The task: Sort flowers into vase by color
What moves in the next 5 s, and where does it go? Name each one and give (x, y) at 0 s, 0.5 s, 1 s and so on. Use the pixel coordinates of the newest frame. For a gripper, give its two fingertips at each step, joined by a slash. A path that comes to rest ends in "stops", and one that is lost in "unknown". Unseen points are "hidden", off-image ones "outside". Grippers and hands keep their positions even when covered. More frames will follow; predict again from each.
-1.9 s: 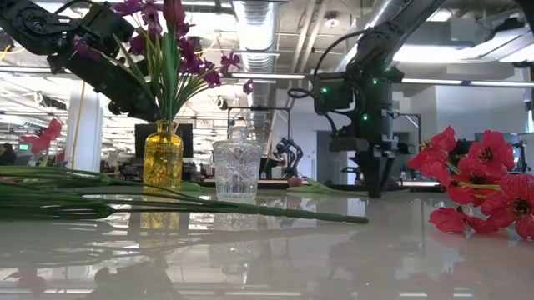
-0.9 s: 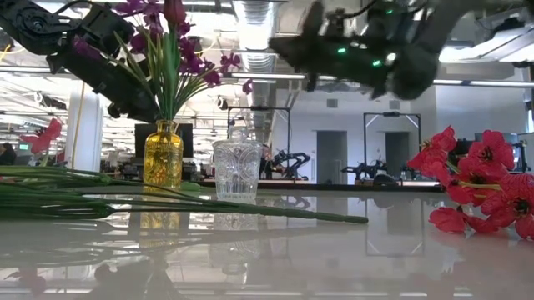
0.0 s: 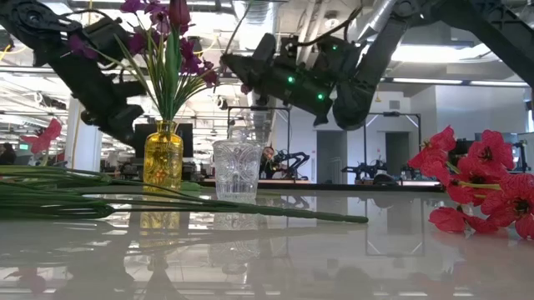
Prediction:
yellow glass vase: (164, 159) (164, 159) (164, 159) (164, 159) (165, 159) (165, 158) (166, 158) (168, 158) (174, 158) (177, 158) (183, 144)
purple flower bunch: (167, 67) (165, 63) (165, 64) (166, 64) (167, 64) (169, 63) (173, 62) (177, 63) (184, 64) (191, 66) (200, 51)
dark purple tulip: (174, 62) (179, 60) (178, 62) (178, 62) (179, 61) (181, 61) (185, 61) (190, 63) (199, 66) (207, 71) (214, 54)
mauve tulip: (239, 23) (233, 15) (233, 17) (233, 17) (232, 15) (231, 13) (232, 13) (231, 16) (234, 22) (247, 31) (238, 22)
robot's left gripper: (138, 148)/(138, 148) (143, 149)/(143, 149) (132, 127)/(133, 129) (130, 126)/(134, 134) (141, 135)/(138, 140) (159, 125)/(157, 126) (163, 123)/(159, 122) (173, 131)/(169, 130) (182, 134)/(179, 134) (183, 134)/(182, 134) (196, 114)/(194, 111)
robot's right gripper: (223, 56)/(223, 56) (219, 49)/(219, 49) (217, 52)/(217, 52) (217, 50)/(217, 50) (220, 53)/(220, 53) (219, 48)/(219, 48) (219, 48)/(219, 48) (216, 51)/(216, 51) (218, 57)/(218, 57) (230, 73)/(230, 73) (223, 57)/(223, 57)

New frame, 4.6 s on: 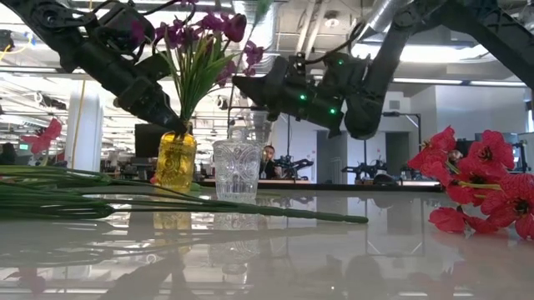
yellow glass vase: (177, 157) (184, 140) (195, 118) (199, 107) (195, 94) (188, 90) (184, 96) (180, 101) (179, 104) (181, 106) (184, 109)
purple flower bunch: (192, 67) (202, 47) (203, 32) (205, 26) (198, 19) (193, 18) (194, 20) (195, 23) (194, 25) stops
dark purple tulip: (209, 72) (215, 50) (211, 32) (207, 24) (198, 17) (193, 16) (194, 19) (194, 22) (194, 23) stops
mauve tulip: (251, 35) (235, 18) (228, 14) (221, 19) (213, 26) (212, 24) (218, 18) (225, 17) (229, 21) (224, 26) (221, 30)
robot's left gripper: (185, 132)/(184, 132) (197, 110)/(195, 107) (204, 88)/(202, 84) (206, 77)/(203, 72) (201, 63)/(197, 59) (194, 62)/(191, 58) (191, 69)/(187, 65) (189, 74)/(186, 69) (189, 75)/(186, 70) (189, 75)/(186, 71) (193, 78)/(190, 74)
robot's right gripper: (232, 79)/(232, 79) (221, 49)/(221, 49) (218, 37)/(218, 37) (214, 32)/(214, 32) (205, 53)/(205, 53) (198, 60)/(199, 67) (218, 34)/(211, 46) (208, 20)/(206, 26) (203, 27)/(203, 29) (197, 50)/(197, 50) (188, 56)/(188, 59)

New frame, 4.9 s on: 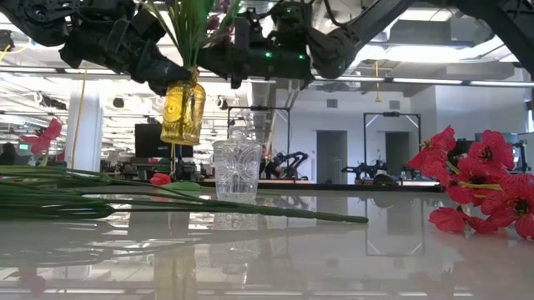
yellow glass vase: (184, 108) (186, 107) (188, 108) (212, 115) (255, 139) (268, 161) (267, 163) stops
purple flower bunch: (192, 28) (193, 26) (196, 27) (210, 34) (243, 61) (265, 82) stops
dark purple tulip: (194, 26) (196, 25) (200, 26) (214, 33) (254, 55) (280, 78) stops
mauve tulip: (220, 30) (221, 25) (226, 26) (241, 32) (272, 56) (292, 83) (297, 89) stops
robot's left gripper: (193, 78)/(190, 73) (194, 77)/(191, 73) (193, 77)/(191, 74) (208, 83)/(207, 81) (255, 115)/(256, 113) (269, 137)/(271, 136) (268, 141)/(272, 138) (254, 131)/(256, 130) (215, 99)/(215, 97) (210, 87)/(200, 81) (219, 90)/(213, 86)
robot's right gripper: (187, 55)/(187, 56) (195, 55)/(197, 66) (231, 81)/(232, 92) (275, 137)/(276, 149) (306, 132)/(310, 143) (314, 117)/(317, 129) (314, 117)/(316, 129) (314, 119)/(317, 130) (320, 123)/(323, 136) (437, 122)/(414, 140) outside

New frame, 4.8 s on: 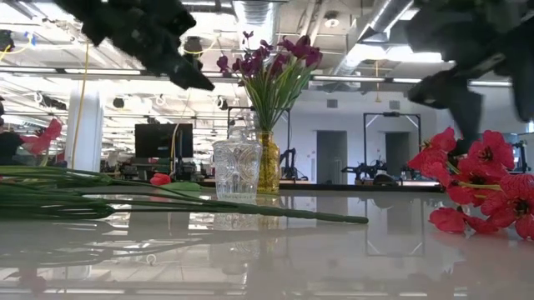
red flower bunch: (484, 183) (484, 183) (479, 187) hidden hidden (237, 37) (241, 42) (249, 50) (258, 59) (261, 63) (264, 66)
robot's left gripper: (212, 87)/(202, 80) (220, 87)/(214, 82) (219, 85)/(213, 80) (220, 86)/(216, 81) (220, 87)/(217, 80) (220, 90)/(217, 85) (215, 100)/(212, 96) (216, 100)/(213, 96) (216, 99)/(213, 95) (210, 111)/(207, 107) (196, 135)/(194, 134)
robot's right gripper: (524, 121)/(469, 141) outside outside (442, 65)/(440, 65) outside outside (234, 11)/(234, 11) (239, 42)/(239, 44) (246, 69)/(252, 79) (286, 66)/(286, 82) (346, 76)/(335, 94)

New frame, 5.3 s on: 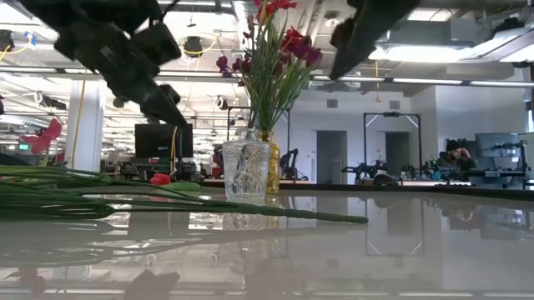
red flower bunch: (96, 196) (104, 196) (113, 197) (121, 197) (178, 115) (235, 33) (238, 16) (229, 16) (219, 15) (222, 26) (224, 38)
robot's left gripper: (183, 123)/(172, 113) (168, 113)/(153, 105) (160, 73)/(135, 58) (148, 57)/(123, 41) (173, 74)/(161, 66) outside outside outside outside outside (224, 15)/(224, 15)
robot's right gripper: (353, 56)/(335, 80) (310, 104)/(283, 125) (281, 242)/(276, 226) (311, 215)/(310, 214) (295, 28)/(293, 30) outside (224, 14)/(225, 15) (225, 30)/(225, 32) (226, 27)/(229, 36) (285, 45)/(285, 62) (296, 37)/(293, 56)

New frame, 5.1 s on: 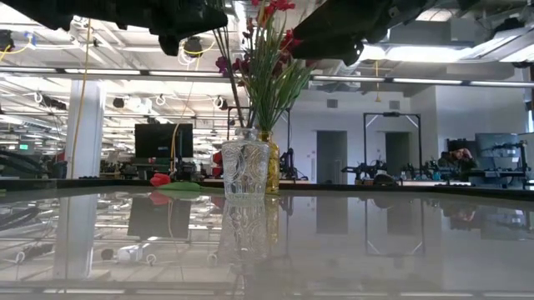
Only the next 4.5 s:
clear glass vase: (245, 167) (254, 167) (263, 167) (252, 167) (245, 167) stops
red flower bunch: (224, 40) (232, 43) (240, 45) (243, 56) (243, 62) (239, 63) stops
robot's left gripper: (225, 18)/(225, 18) (229, 35)/(229, 35) (244, 48)/(244, 48) (245, 52)/(245, 52) (251, 77)/(251, 77) (228, 73)/(230, 65) (104, 78)/(103, 66) outside outside outside
robot's right gripper: (296, 37)/(293, 56) (296, 37)/(293, 56) (298, 43)/(295, 61) (304, 52)/(300, 68) (308, 54)/(303, 70) (313, 55)/(306, 71) (316, 56)/(309, 73) (325, 50)/(313, 67) (342, 48)/(326, 67) (341, 47)/(326, 68)

